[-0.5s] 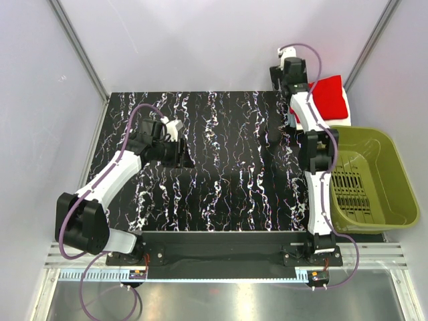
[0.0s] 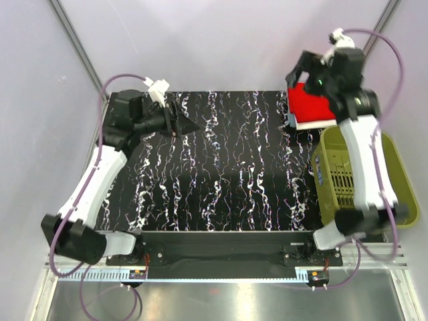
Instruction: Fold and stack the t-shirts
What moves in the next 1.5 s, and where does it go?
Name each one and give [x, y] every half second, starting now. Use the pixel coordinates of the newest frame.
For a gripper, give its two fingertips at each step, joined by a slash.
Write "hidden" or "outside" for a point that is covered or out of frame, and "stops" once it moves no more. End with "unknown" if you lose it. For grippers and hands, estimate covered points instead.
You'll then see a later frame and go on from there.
robot's left gripper: [188, 126]/[199, 127] [174, 127]/[185, 136] [170, 134]/[183, 141] [169, 135]/[182, 142]
robot's right gripper: [287, 76]/[311, 82] [285, 129]/[304, 137] stops

